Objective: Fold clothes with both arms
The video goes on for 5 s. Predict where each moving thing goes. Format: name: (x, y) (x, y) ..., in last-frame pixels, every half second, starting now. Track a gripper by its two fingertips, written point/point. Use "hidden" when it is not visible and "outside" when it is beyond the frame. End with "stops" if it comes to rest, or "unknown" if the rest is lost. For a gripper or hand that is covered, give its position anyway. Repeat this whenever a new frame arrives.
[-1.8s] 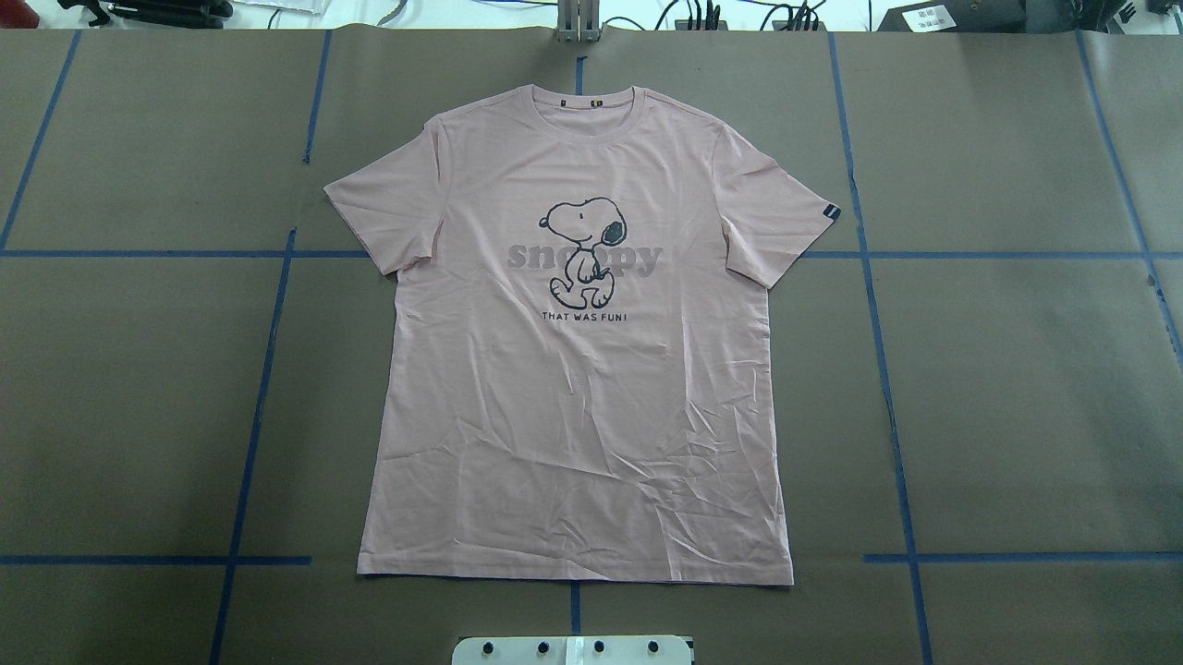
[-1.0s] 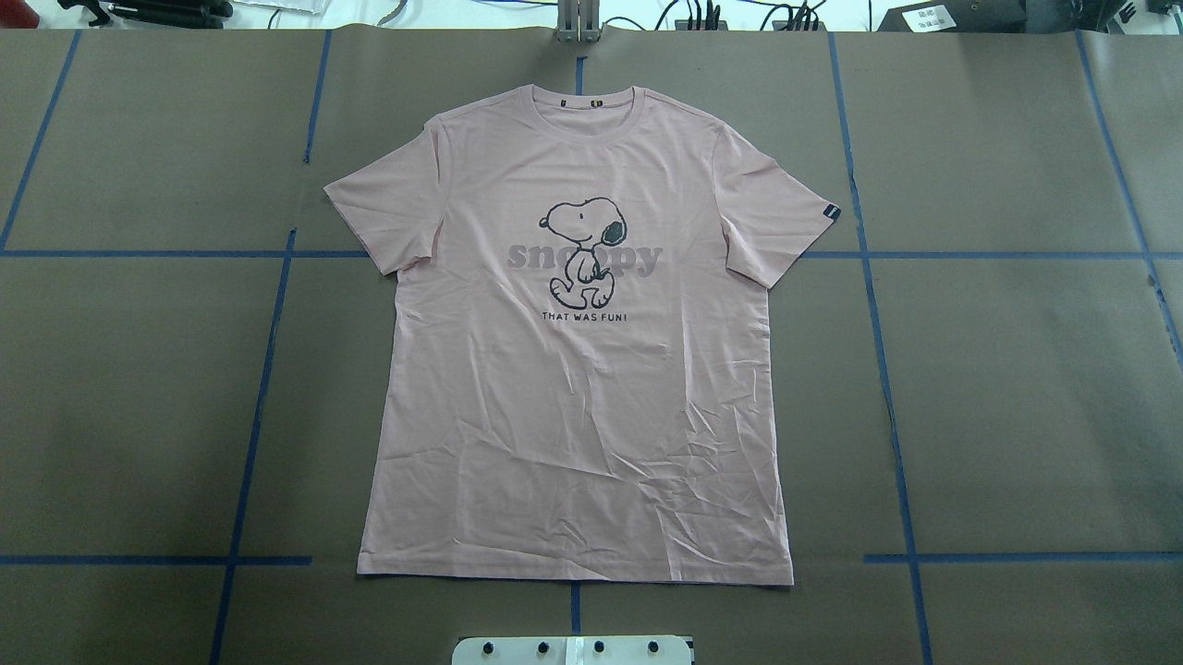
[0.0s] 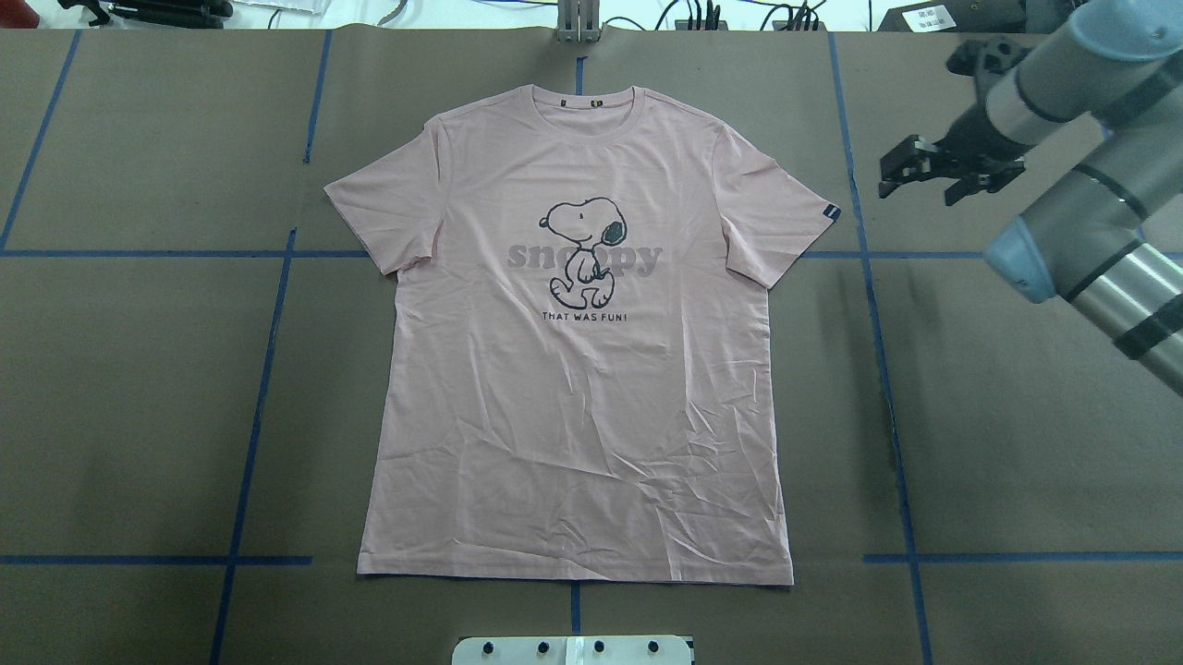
robot's left gripper: outside outside outside outside outside outside outside outside outside (187, 201)/(245, 201) (263, 179)/(321, 173)
robot's right gripper: (878, 195)/(939, 203) (793, 195)/(843, 210) (807, 196)/(846, 209) (812, 200)/(846, 211) (815, 205)/(841, 213) (812, 202)/(813, 203) (715, 195)/(717, 195) (681, 170)/(695, 176) (685, 139)/(745, 162) (752, 162)/(817, 188) (769, 176)/(834, 203)

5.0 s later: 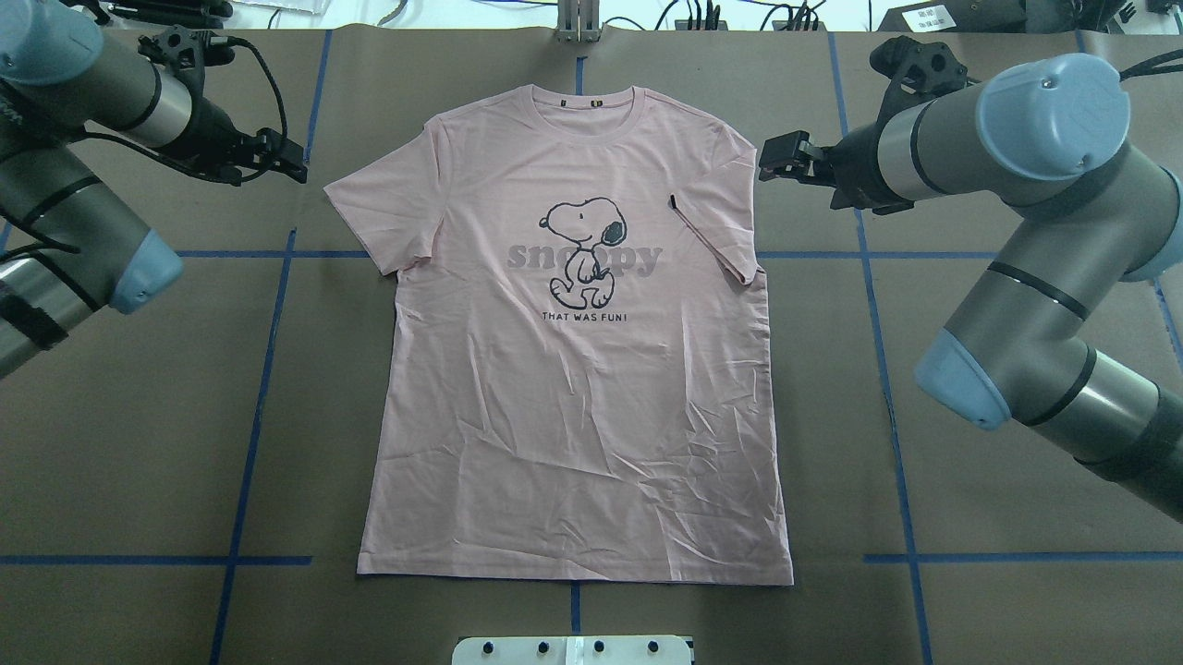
robot's left gripper: (266, 178)/(324, 172) (297, 190)/(346, 184) (312, 201)/(350, 199) (349, 188)/(349, 188) (403, 176)/(404, 176) (451, 161)/(452, 161) (484, 177)/(486, 177) (467, 211)/(512, 203) (438, 250)/(485, 234) (415, 264)/(461, 244) (414, 267)/(460, 245)
robot's right gripper: (769, 176)/(834, 203) (769, 184)/(834, 210) (767, 188)/(832, 214) (770, 196)/(835, 221) (775, 206)/(839, 230) (771, 217)/(835, 240) (766, 221)/(829, 244) (732, 239)/(794, 264) (695, 368)/(748, 403) (730, 508)/(784, 548) (738, 552)/(791, 594)

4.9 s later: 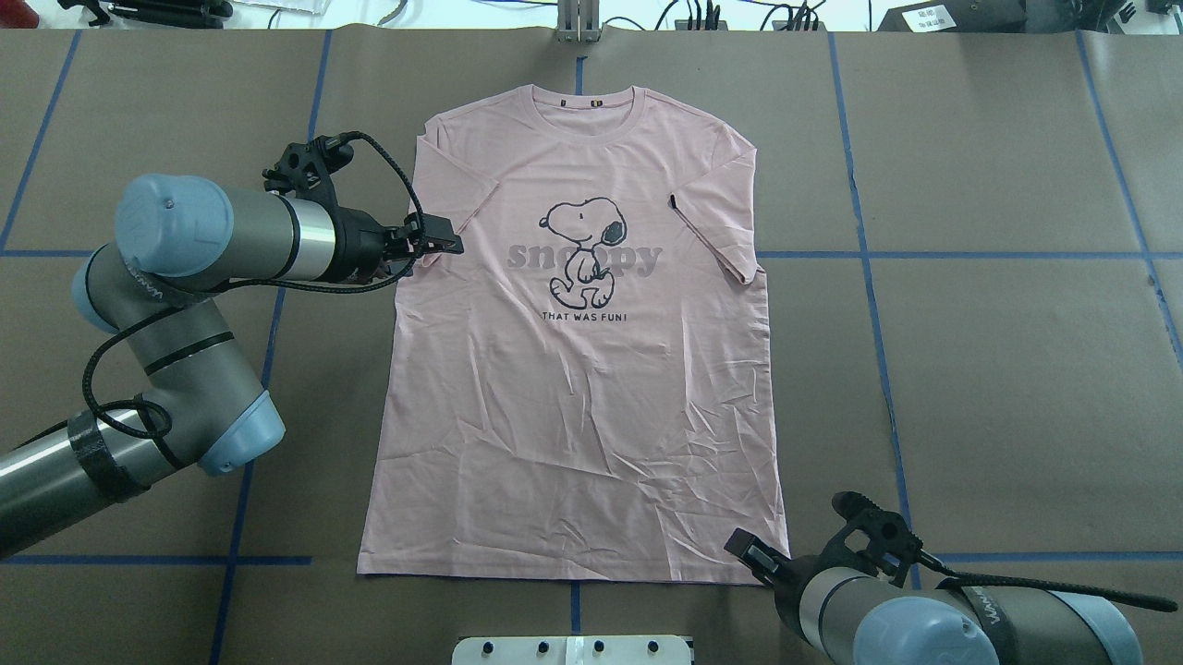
robot's left gripper: (414, 265)/(460, 244) (413, 269)/(459, 248) (413, 269)/(460, 248) (413, 270)/(459, 249) (417, 269)/(464, 246) (420, 343)/(469, 315) (344, 491)/(400, 466) (335, 555)/(393, 532) (348, 560)/(402, 540) (355, 559)/(405, 541) (383, 551)/(390, 548)
robot's right gripper: (737, 547)/(790, 589) (743, 554)/(795, 596) (757, 557)/(803, 593) (766, 564)/(796, 587) (767, 573)/(769, 575) (762, 567)/(763, 569) stops

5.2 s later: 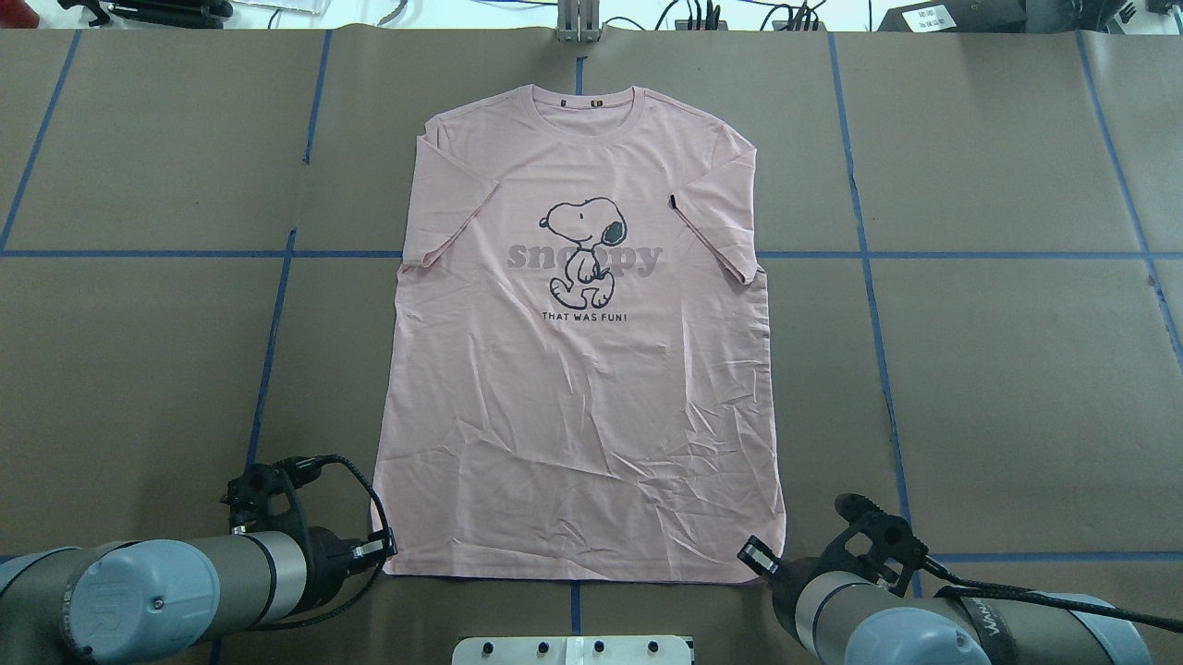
pink Snoopy T-shirt: (580, 345) (584, 345) (589, 354) (586, 300) (580, 264) (578, 241) (579, 233) stops
robot's left gripper: (388, 550)/(389, 549) (399, 553)/(400, 552) (405, 574)/(407, 572) (405, 463)/(407, 461) (408, 286)/(410, 285) (368, 186)/(370, 186) (399, 172)/(400, 171) (397, 160)/(399, 160) (395, 164)/(396, 163) (392, 167)/(393, 167) (392, 165)/(401, 161)
robot's right gripper: (763, 566)/(765, 567) (771, 565)/(772, 566) (807, 539)/(809, 540) (763, 374)/(764, 375) (756, 230)/(757, 231) (752, 152)/(754, 153) (739, 130)/(740, 131) (743, 117)/(744, 118) (737, 116)/(739, 117) (738, 120)/(739, 121) (725, 111)/(752, 126)

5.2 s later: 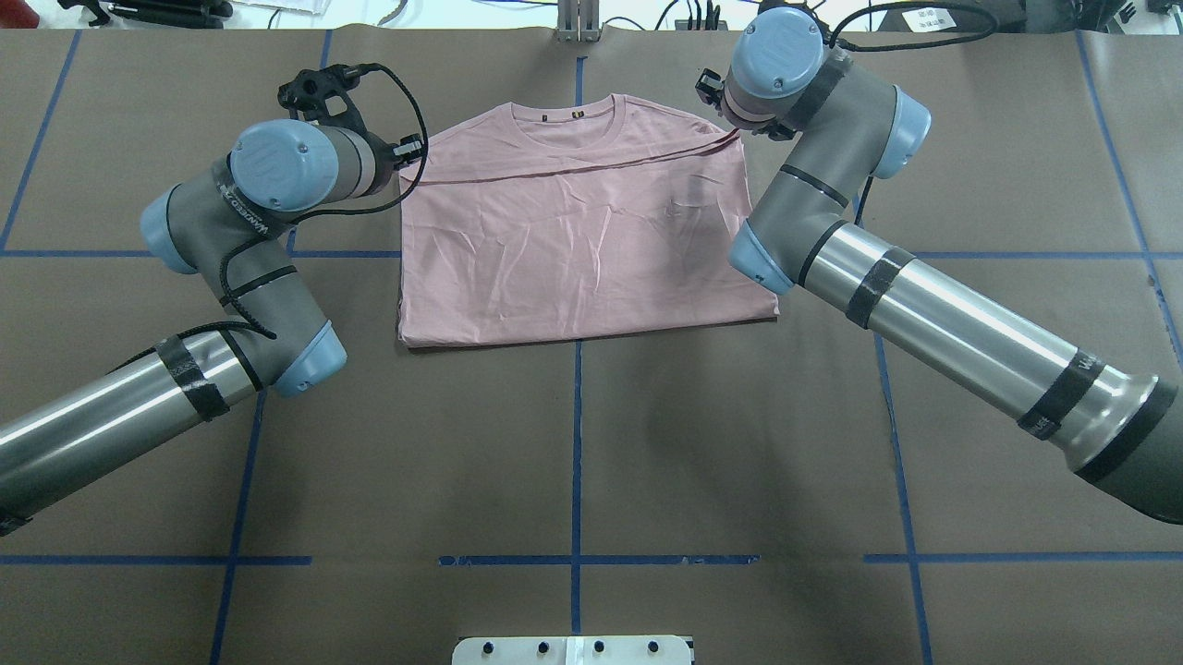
pink Snoopy T-shirt: (580, 225) (580, 225) (580, 225) (580, 225) (580, 225) (580, 225) (602, 247) (654, 317) (705, 434) (710, 445) (710, 445)
robot's left gripper: (392, 162)/(407, 156) (402, 152)/(418, 145) (402, 154)/(418, 148) (396, 161)/(413, 155) (395, 163)/(412, 156) (393, 164)/(409, 158) (392, 166)/(408, 159) (398, 166)/(415, 160) (435, 195)/(452, 187) (454, 279)/(475, 265) (455, 390)/(485, 375)
robot's right gripper: (721, 103)/(753, 120) (743, 171)/(777, 190) (753, 264)/(795, 292) (746, 290)/(786, 320) (751, 289)/(788, 316) (763, 298)/(766, 300) (784, 310)/(784, 311) (816, 478)/(817, 479) outside (786, 534)/(845, 575) (763, 377)/(821, 425)

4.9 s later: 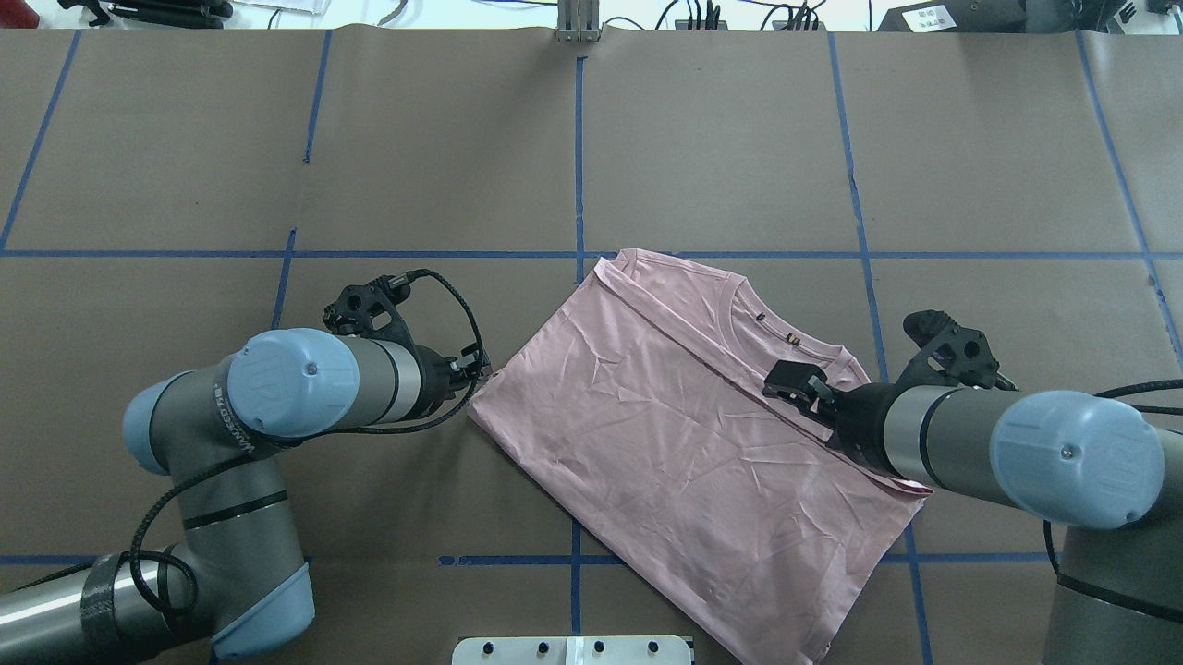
pink Snoopy T-shirt: (710, 445) (710, 445) (710, 445) (710, 445) (657, 421) (586, 351) (553, 305) (540, 286) stops
robot's left gripper: (453, 380)/(483, 364) (460, 402)/(491, 387) (464, 404)/(493, 390) (478, 397)/(480, 396) (450, 312)/(451, 312) (439, 180)/(440, 179) (427, 114)/(427, 114) (414, 113)/(438, 101) (401, 116)/(425, 103) (404, 121)/(428, 107) (411, 123)/(436, 109)
robot's right gripper: (768, 392)/(827, 441) (752, 363)/(810, 410) (750, 363)/(808, 411) (750, 363)/(808, 411) (748, 361)/(806, 410) (736, 358)/(793, 407) (689, 352)/(748, 402) (617, 361)/(676, 407) (597, 371)/(640, 405) (597, 378)/(641, 413) (605, 388)/(653, 424)

